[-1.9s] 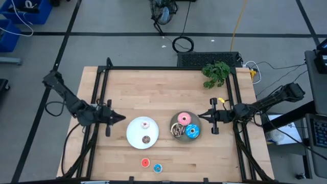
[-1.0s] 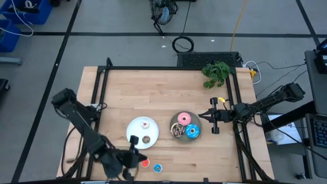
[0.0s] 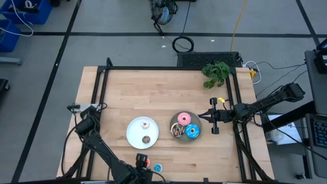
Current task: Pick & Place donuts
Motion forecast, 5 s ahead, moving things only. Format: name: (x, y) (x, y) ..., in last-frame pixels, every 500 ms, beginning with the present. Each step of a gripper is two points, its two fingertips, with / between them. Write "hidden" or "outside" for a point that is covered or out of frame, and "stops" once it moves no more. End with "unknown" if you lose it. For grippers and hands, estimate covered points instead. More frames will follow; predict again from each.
small red donut: (145, 163) (145, 162) (147, 161) hidden hidden hidden hidden hidden hidden (118, 134) (113, 128)
robot's left gripper: (147, 167)/(145, 176) (144, 163)/(142, 171) (145, 162)/(144, 169) (146, 162)/(144, 169) (148, 160)/(146, 166) (148, 161)/(147, 167) (147, 164)/(147, 164) (144, 159)/(144, 160) (132, 151)/(132, 151) (121, 137)/(121, 138) (113, 130)/(113, 130)

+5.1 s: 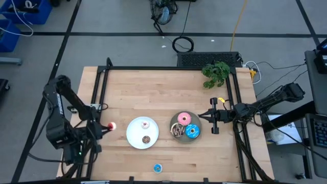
small red donut: (111, 126) (112, 125) (126, 125) hidden hidden hidden hidden hidden hidden (137, 132) (137, 132)
robot's left gripper: (113, 128)/(113, 129) (114, 126)/(114, 127) (128, 127)/(128, 128) (136, 130)/(136, 130) (137, 133)/(137, 133) (138, 134)/(138, 136) (136, 131)/(137, 138) (132, 131)/(131, 137) (129, 123)/(129, 123) (131, 125)/(131, 125) (129, 119)/(129, 119)

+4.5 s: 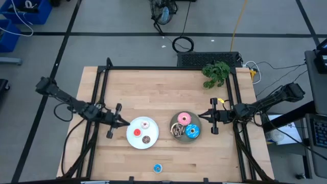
robot's left gripper: (131, 125)/(131, 125) (129, 119)/(129, 119) (129, 118)/(129, 119) (130, 114)/(130, 115) (138, 124)/(138, 124) (154, 146)/(154, 146) (161, 158)/(161, 159) (164, 162)/(164, 162) (162, 165)/(162, 168) (160, 162)/(159, 169) (160, 162)/(159, 169)

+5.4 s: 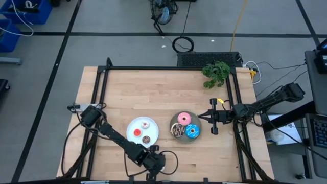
small blue donut: hidden hidden hidden (136, 140) (136, 128) (146, 129) (152, 131) (151, 132) stops
robot's left gripper: (159, 162)/(159, 166) (157, 164)/(157, 164) (149, 155)/(149, 155) (137, 136)/(137, 136) (137, 126)/(137, 126) (147, 127)/(148, 127) (154, 129)/(154, 130) (152, 131)/(153, 131) (153, 129)/(154, 135) (147, 124)/(147, 129) (125, 105)/(125, 106)

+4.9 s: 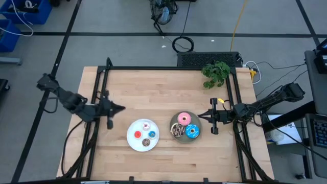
robot's left gripper: (127, 108)/(127, 108) (122, 100)/(122, 100) (124, 111)/(124, 111) (127, 112)/(127, 112) (128, 113)/(128, 113) (127, 112)/(127, 112) (126, 116)/(126, 116) (126, 115)/(126, 115) stops
robot's right gripper: (198, 115)/(198, 115) (198, 113)/(198, 113) (203, 111)/(203, 111) (199, 114)/(199, 114) (198, 111)/(198, 111) (202, 109)/(202, 109) (203, 115)/(203, 115) stops

